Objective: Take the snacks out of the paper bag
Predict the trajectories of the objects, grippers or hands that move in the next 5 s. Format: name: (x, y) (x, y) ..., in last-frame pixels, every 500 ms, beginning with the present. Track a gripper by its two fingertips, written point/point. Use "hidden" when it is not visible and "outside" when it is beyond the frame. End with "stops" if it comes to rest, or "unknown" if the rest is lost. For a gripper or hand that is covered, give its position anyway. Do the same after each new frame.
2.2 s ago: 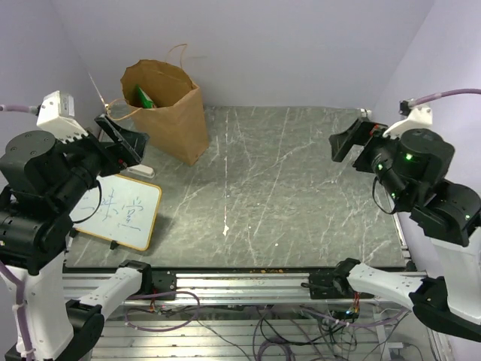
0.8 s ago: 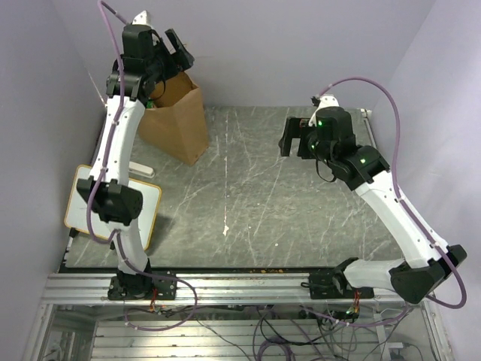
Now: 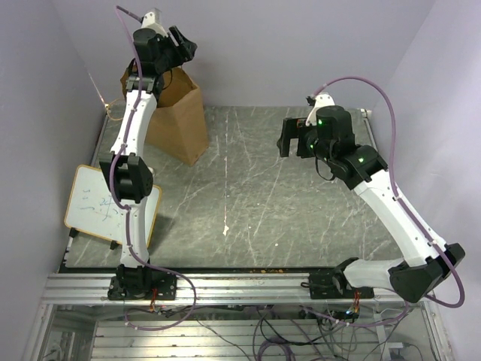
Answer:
brown paper bag: (168, 111) (168, 111) (168, 111) (168, 111) (169, 111) (168, 111) (175, 117) (201, 137) (238, 163) (250, 172) (250, 172)
green Chuba chips bag: hidden hidden hidden (149, 104) hidden hidden hidden hidden (248, 169) stops
robot's left gripper: (184, 50)/(199, 45) (197, 54)/(200, 53) (209, 55)/(209, 55) (172, 52)/(191, 46) (181, 63)/(199, 56) (194, 61)/(201, 59) (204, 73)/(205, 73) (240, 114)/(241, 114) (285, 163)/(286, 163) (260, 131)/(284, 133) (193, 122)/(210, 109)
robot's right gripper: (279, 142)/(307, 139) (279, 140)/(307, 139) (280, 139)/(307, 139) (283, 139)/(310, 140) (288, 137)/(316, 138) (286, 138)/(314, 138) (286, 139)/(314, 140) (285, 146)/(313, 150) (294, 157)/(319, 166) (300, 146)/(326, 156) (298, 142)/(323, 151)

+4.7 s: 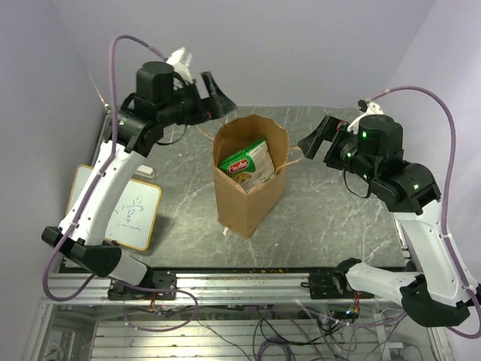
brown paper bag: (250, 172) (250, 172) (250, 172) (235, 161) (207, 134) (211, 142) (214, 146) (216, 153) (216, 153) (214, 154) (214, 150)
green Chuba chips bag: (248, 169) (248, 169) (248, 169) (235, 157) (210, 135) (214, 146) (225, 157) (228, 163) stops
blue Burts crisps packet: hidden hidden hidden hidden hidden (207, 130) (208, 133) (210, 138) stops
robot's left gripper: (213, 112)/(237, 106) (198, 128)/(213, 115) (208, 133)/(214, 128) (210, 98)/(211, 97) (199, 68)/(200, 68) (208, 97)/(208, 97) (211, 105)/(211, 105) (210, 106)/(210, 106) (206, 105)/(206, 105) (206, 111)/(206, 111) (200, 106)/(200, 106)
robot's right gripper: (301, 141)/(327, 150) (293, 146)/(317, 153) (277, 160)/(290, 162) (265, 154)/(265, 154) (234, 148)/(234, 148) (242, 178)/(242, 178) (255, 160)/(263, 157) (245, 146)/(256, 135) (218, 173)/(221, 156) (233, 176)/(231, 155) (236, 176)/(231, 162)

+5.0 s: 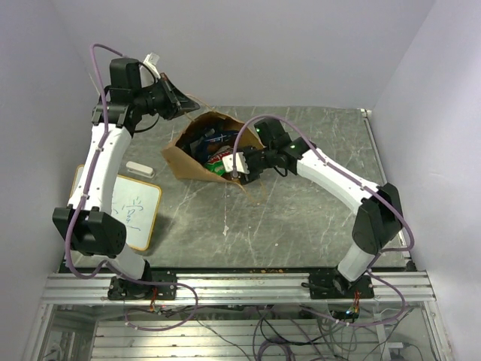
green Chuba chips bag: (225, 163) (224, 165) (223, 161) (220, 156) (216, 149) (214, 134) (224, 103) (279, 84) (342, 141) (337, 172) (328, 192)
blue Burts crisps packet: (210, 140) (208, 140) (205, 139) (203, 138) (200, 139) (202, 144) (200, 144) (203, 141) stops
blue sea salt and vinegar packet with white lettering: (214, 149) (216, 149) (216, 147) (216, 145) hidden hidden (222, 149) stops
robot's left gripper: (200, 106)/(200, 106) (200, 113)/(200, 113) (199, 112)/(200, 112) (200, 115)/(200, 115) (199, 116)/(199, 116) (199, 115)/(200, 114) (196, 114)/(196, 114) (194, 117)/(195, 117) (197, 118)/(197, 118) stops
robot's right gripper: (235, 176)/(231, 162) (228, 172)/(224, 156) (221, 165)/(221, 164) (221, 156)/(221, 156) (221, 142)/(221, 142) (226, 127)/(226, 127) (262, 77)/(262, 77) (313, 70)/(313, 70) (359, 125)/(359, 125) (313, 172)/(313, 172) (303, 190)/(303, 190)

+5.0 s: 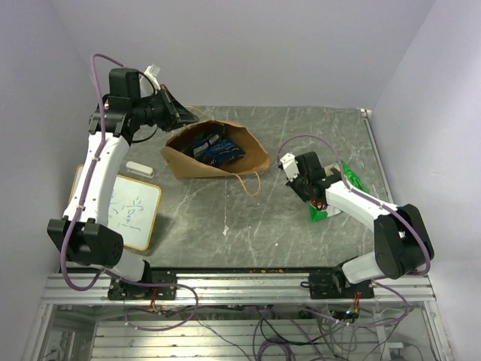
brown paper bag: (213, 151) (214, 151) (214, 152) (215, 154) (215, 156) (214, 157) (214, 157) (214, 156) (215, 159) (216, 162) (216, 164)
blue Burts crisps packet: (205, 144) (205, 144) (206, 145) (207, 149) (207, 152) hidden hidden hidden (210, 153) (220, 145) (256, 121)
blue sea salt and vinegar packet with white lettering: (223, 153) (223, 153) (223, 153) (223, 156) (223, 157) hidden hidden hidden (228, 170) stops
robot's left gripper: (199, 119)/(199, 119) (199, 119)/(199, 119) (199, 130)/(199, 130) (199, 132)/(199, 131) (201, 128)/(201, 128) (202, 124)/(202, 123) (202, 124)/(203, 124) (202, 126)/(203, 126) (201, 124)/(202, 124) stops
robot's right gripper: (303, 191)/(303, 191) (298, 188)/(302, 185) (282, 166)/(291, 155) (232, 158)/(232, 146) (215, 164)/(213, 157) (212, 161)/(208, 149) (205, 155)/(202, 144) (206, 152)/(206, 152) (210, 144)/(210, 144) (223, 130)/(223, 130) (274, 98)/(274, 98)

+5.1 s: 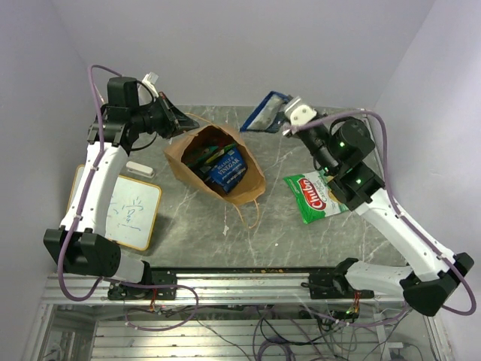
blue Burts crisps packet: (267, 114) hidden hidden (331, 191) (326, 189) (325, 189) (325, 189) (325, 189) hidden hidden (325, 189)
teal snack packet: (202, 157) (202, 157) (202, 157) (202, 157) (204, 159) (204, 159) (205, 160) hidden hidden hidden (213, 165)
robot's right gripper: (288, 95)/(288, 95) (349, 149)/(349, 149) (335, 176)/(335, 176) (312, 189)/(313, 188) (303, 162)/(314, 158) (237, 181)/(240, 162) (215, 171)/(214, 160) (210, 164)/(208, 154) (204, 159)/(203, 153) (208, 157)/(208, 157) (218, 161)/(218, 161)

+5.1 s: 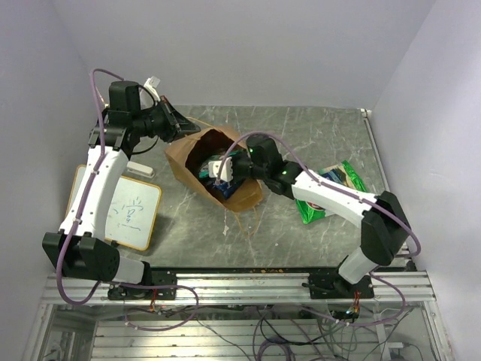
teal snack packet: (213, 165) (228, 162) (267, 134) hidden hidden hidden hidden (316, 185) stops
robot's right gripper: (219, 161)/(219, 161) (236, 148)/(236, 148) (291, 124)/(291, 124) (348, 163)/(348, 163) (324, 180)/(324, 180) (315, 191)/(317, 190) (294, 169)/(301, 161) (234, 186)/(233, 170) (217, 183)/(215, 171) (219, 174)/(218, 165) (213, 175)/(211, 164)

